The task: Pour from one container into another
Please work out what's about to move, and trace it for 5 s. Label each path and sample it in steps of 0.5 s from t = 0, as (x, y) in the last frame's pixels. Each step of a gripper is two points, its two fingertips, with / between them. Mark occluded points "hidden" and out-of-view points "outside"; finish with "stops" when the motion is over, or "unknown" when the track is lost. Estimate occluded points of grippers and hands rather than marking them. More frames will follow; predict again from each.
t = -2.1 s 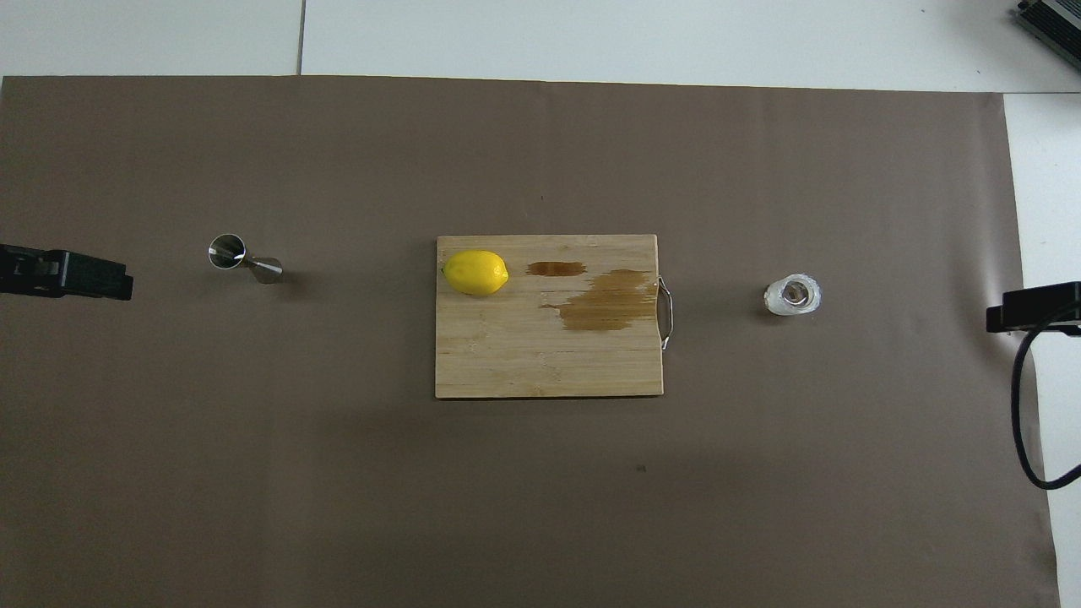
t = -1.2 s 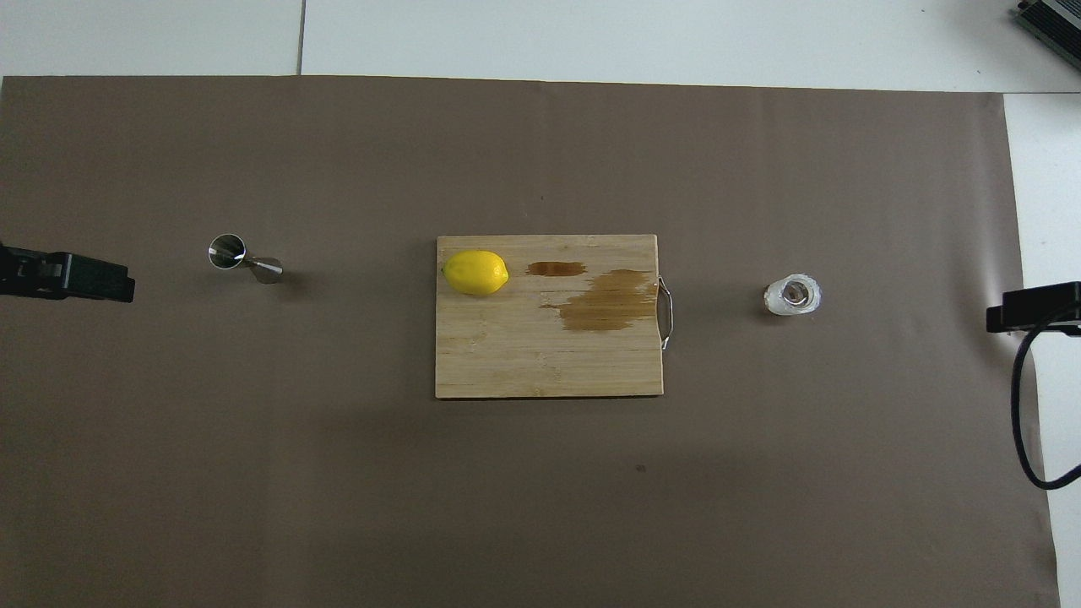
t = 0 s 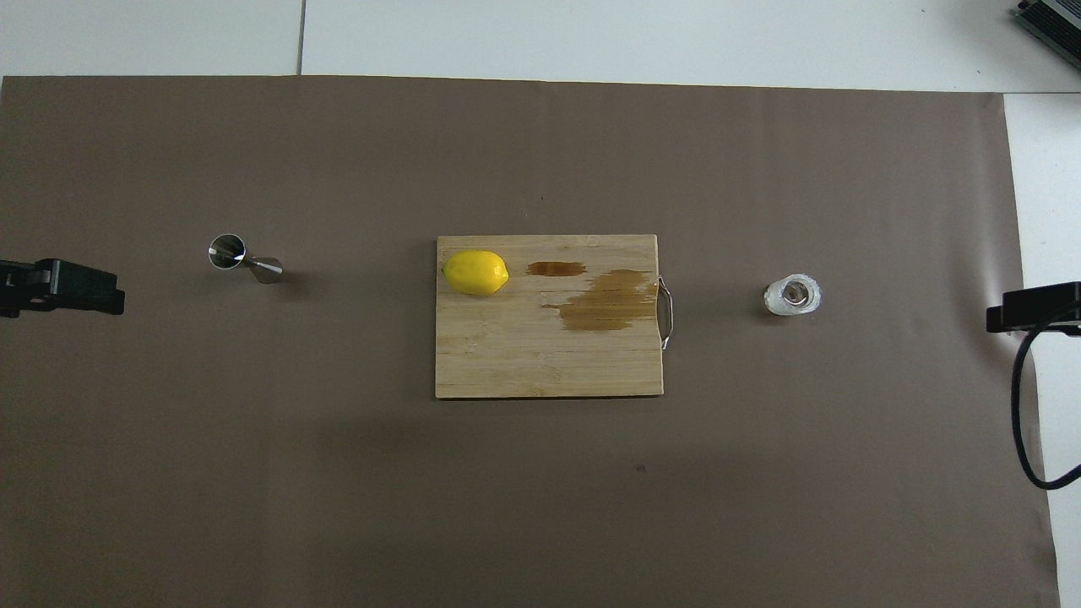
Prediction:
robot's left gripper: (111, 301)/(12, 305) (119, 253)/(34, 267) (135, 159)/(77, 209) (123, 160)/(106, 234) (140, 200)/(137, 273) (145, 228)/(149, 299) (155, 226)/(160, 296) (148, 223)/(153, 295) (170, 222)/(182, 287) (187, 220)/(203, 281) (204, 227)/(217, 288)

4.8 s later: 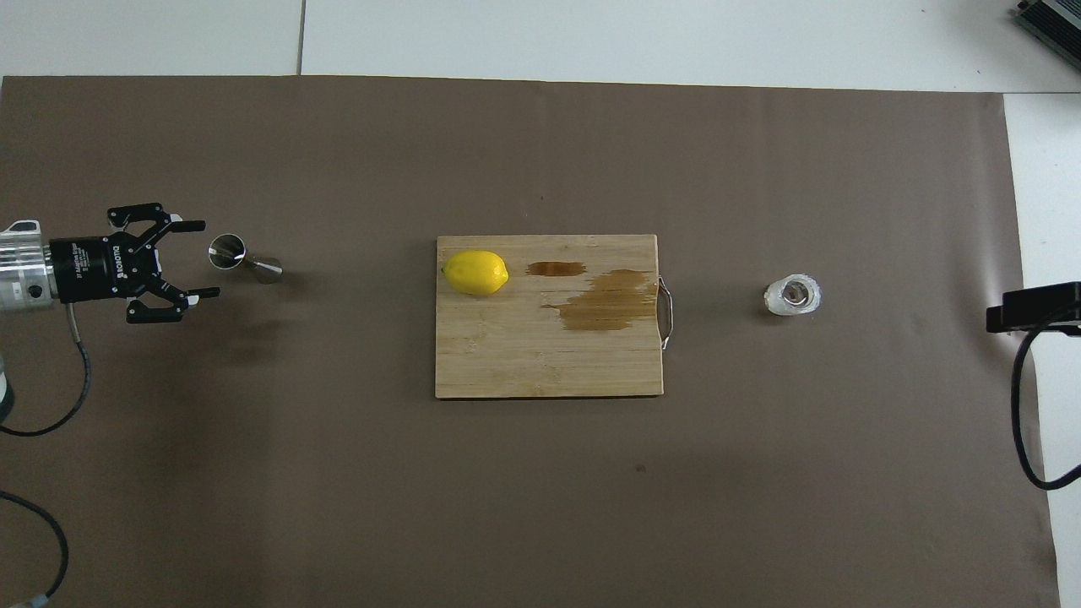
steel jigger: (243, 260) (243, 260) (243, 260) (243, 260) (243, 260) (245, 264) (243, 262) (249, 252) (294, 247) (410, 274) (524, 283)
robot's left gripper: (200, 226)/(214, 287) (211, 226)/(224, 287) (218, 227)/(230, 288) (224, 230)/(236, 292) (227, 231)/(238, 291) (238, 241)/(245, 279) (239, 244)/(245, 275) (247, 227)/(253, 259) (293, 223)/(297, 257) (425, 258)/(422, 294) (537, 260)/(541, 296)

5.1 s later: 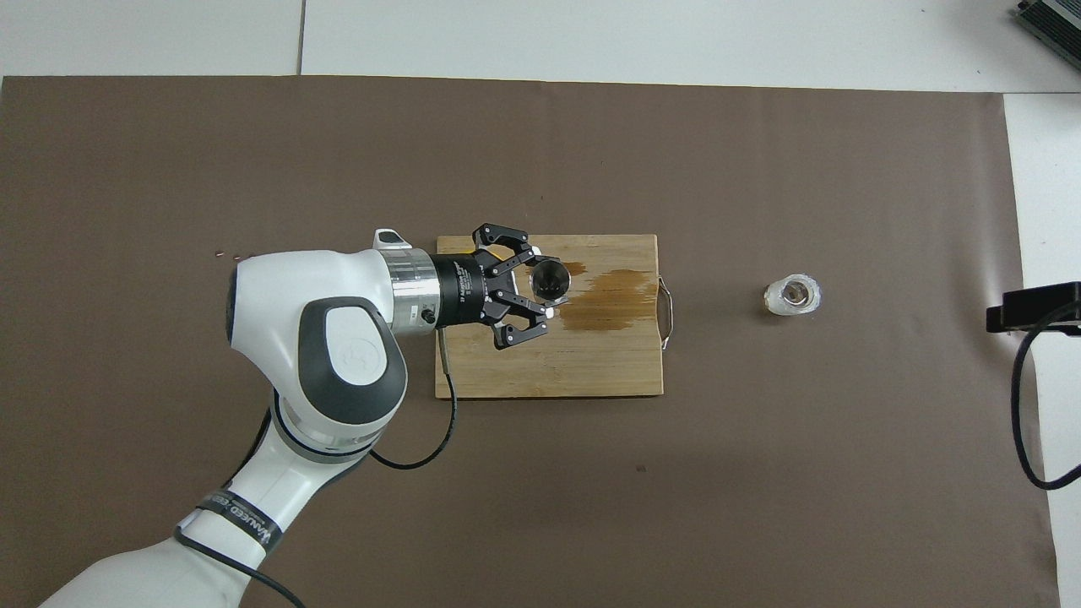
steel jigger: (551, 284) (580, 289) (610, 311) (616, 306) (615, 306) (613, 307) (606, 309) stops
robot's left gripper: (555, 260)/(562, 295) (578, 271)/(596, 299) (608, 289)/(627, 317) (615, 283)/(632, 312) (614, 285)/(631, 312) (615, 285)/(630, 312) (620, 292)/(626, 304) (618, 293)/(625, 305) (619, 292)/(626, 304) (616, 287)/(628, 309) (614, 283)/(629, 312)

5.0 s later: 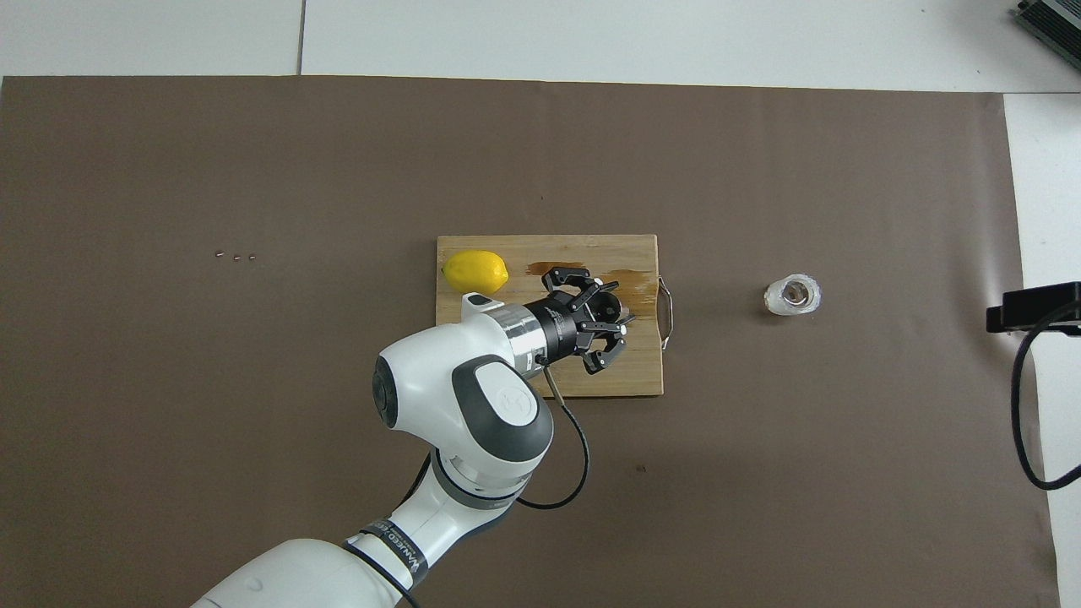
robot's left gripper: (614, 283)/(629, 312) (609, 274)/(633, 318) (609, 267)/(640, 324) (614, 263)/(643, 323) (616, 268)/(642, 330) (604, 273)/(625, 342) (532, 277)/(523, 348) (471, 285)/(440, 349) (368, 251)/(320, 308) (255, 239)/(189, 279) (187, 260)/(103, 279)
robot's right gripper: outside/(998, 320) outside/(998, 320) outside/(998, 320) outside/(1003, 335) outside/(1027, 352) (1079, 316)/(1017, 377) (1005, 280)/(980, 349) (883, 261)/(872, 319) (816, 275)/(814, 330) (784, 276)/(786, 331) (778, 279)/(781, 328)

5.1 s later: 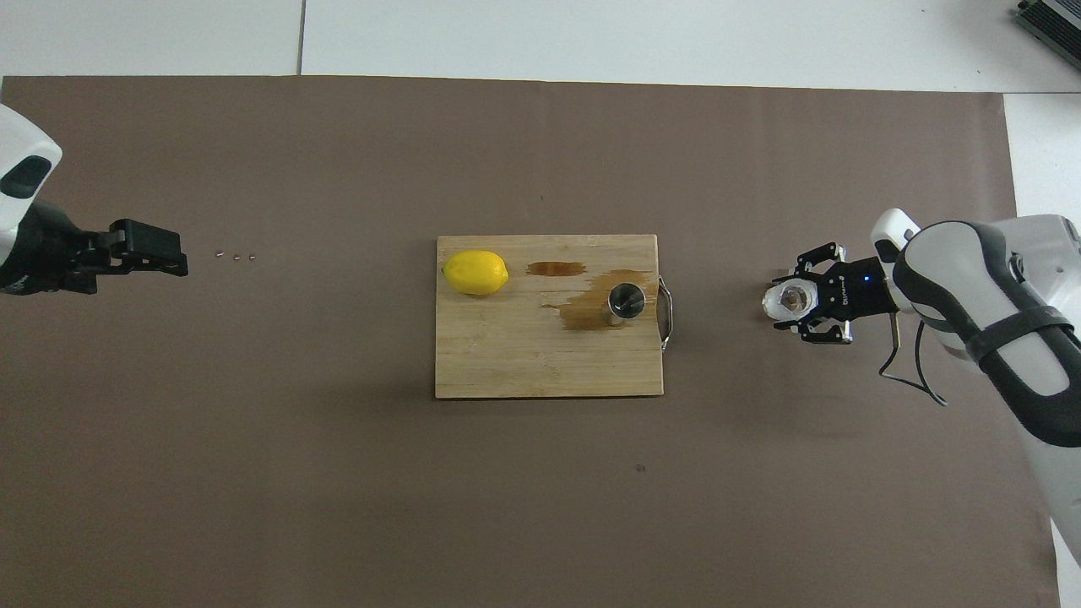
small clear glass: (790, 301) (766, 290) (728, 282) (698, 283) (674, 286) (653, 290) stops
robot's left gripper: (176, 265)/(89, 282) (128, 291)/(32, 301) (125, 294)/(28, 303) (125, 298)/(28, 306) stops
robot's right gripper: (773, 284)/(776, 324) (752, 281)/(754, 311) (706, 268)/(705, 301) (696, 275)/(692, 307) (677, 274)/(674, 308) (663, 274)/(659, 309) stops

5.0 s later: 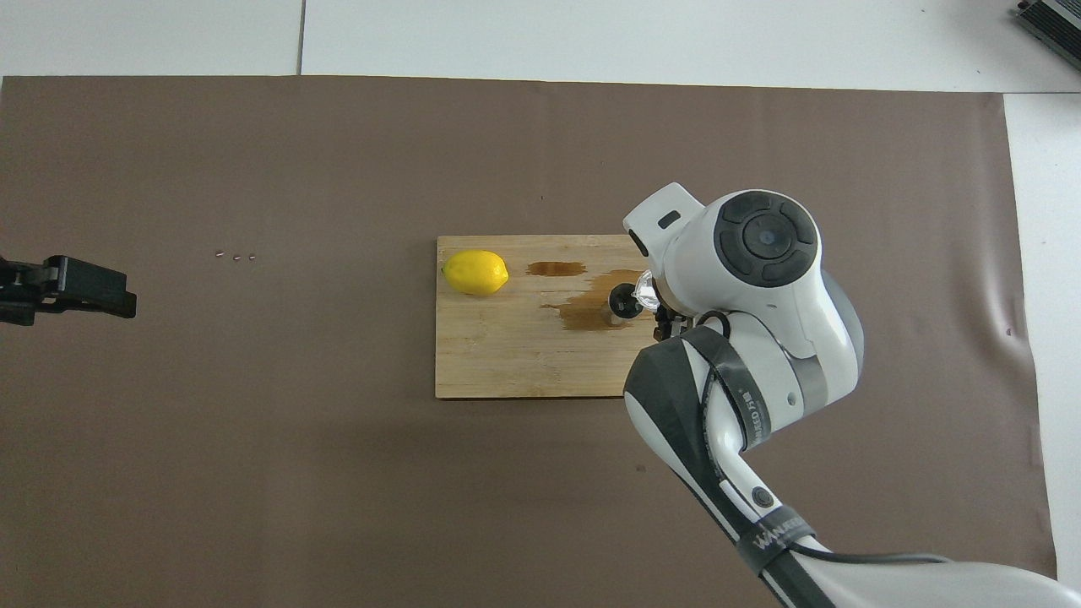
small clear glass: (650, 291) (660, 284) (693, 273) (754, 268) (786, 280) (781, 291) stops
robot's right gripper: (665, 274)/(661, 309) (673, 270)/(666, 305) (689, 262)/(682, 298) (759, 257)/(753, 290) (774, 267)/(769, 298) (767, 278)/(763, 307) (774, 265)/(767, 317) (799, 260)/(791, 319) (857, 272)/(831, 326) (879, 294)/(828, 323) (934, 321)/(859, 325)

